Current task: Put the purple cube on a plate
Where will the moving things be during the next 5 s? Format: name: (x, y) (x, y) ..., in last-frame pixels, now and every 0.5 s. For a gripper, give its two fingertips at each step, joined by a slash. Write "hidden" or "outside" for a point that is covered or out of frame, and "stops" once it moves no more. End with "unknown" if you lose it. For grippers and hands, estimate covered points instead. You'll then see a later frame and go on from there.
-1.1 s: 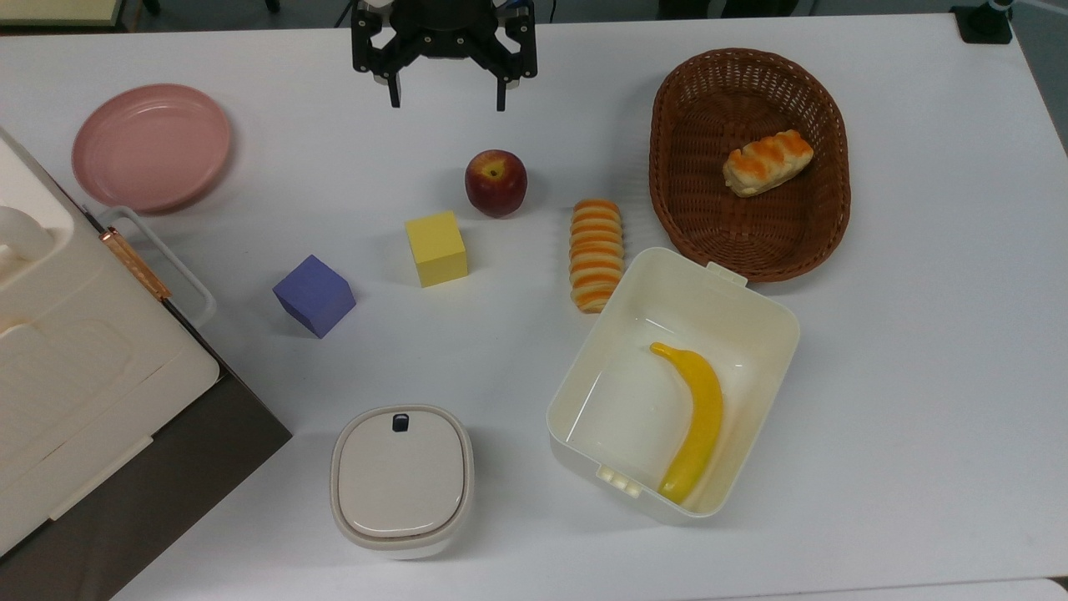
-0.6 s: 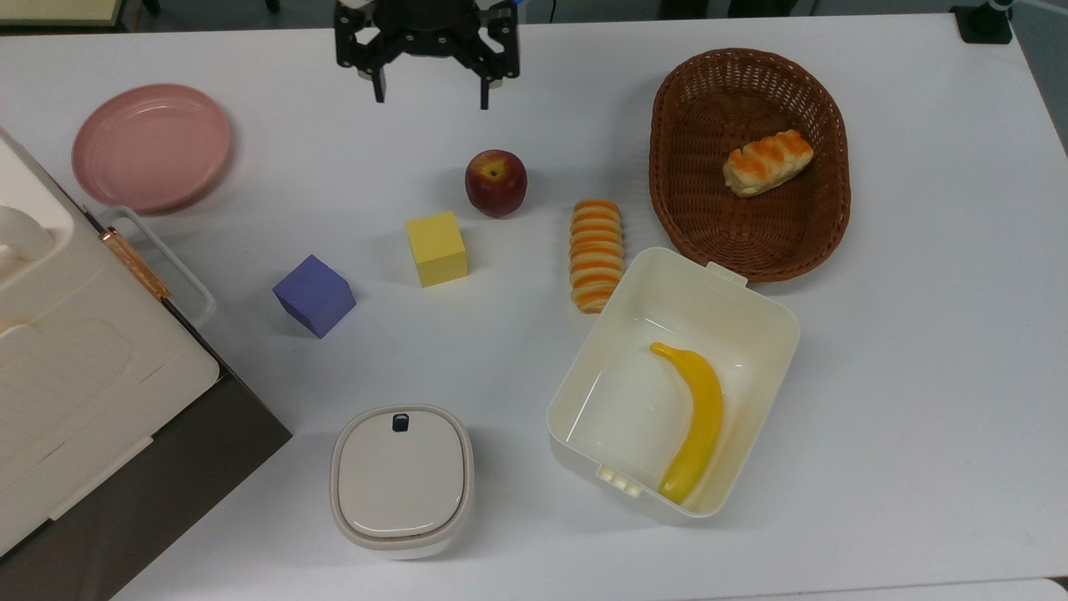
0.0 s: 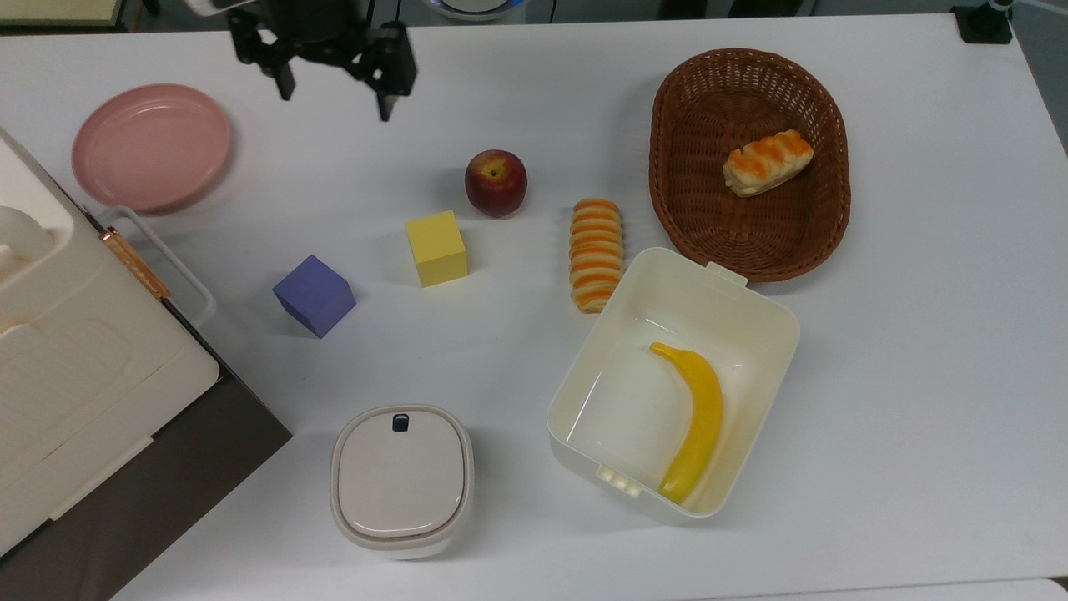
purple cube: (314, 296) (314, 296) (314, 296) (314, 296) (314, 296) (298, 295) (264, 282) (215, 232) (172, 157) (153, 148) (149, 158)
gripper: (292, 93)/(382, 112) (236, 122)/(303, 163) (249, 192)/(297, 242) (291, 241)/(339, 287) (294, 264)/(343, 308) (296, 289)/(329, 314) (253, 278)/(289, 300) (210, 230)/(252, 249) (160, 150)/(203, 164) (130, 130)/(170, 142) (112, 144)/(176, 163)

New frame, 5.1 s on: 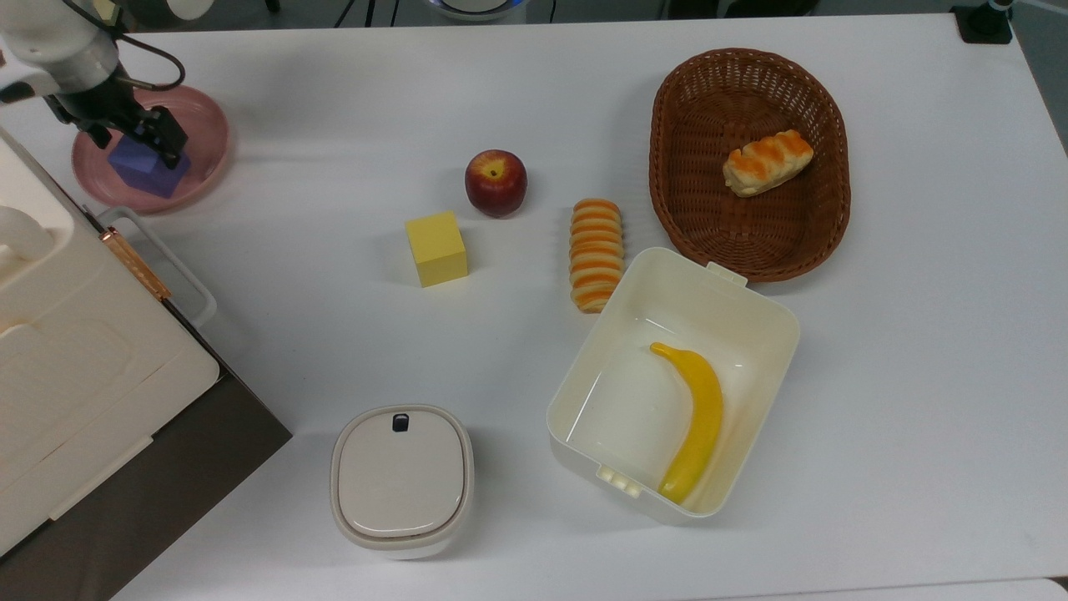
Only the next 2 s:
gripper: (106, 142)/(171, 161) (131, 119)/(204, 136) (222, 138)/(301, 157) (330, 107)/(423, 116) (329, 73)/(424, 85)

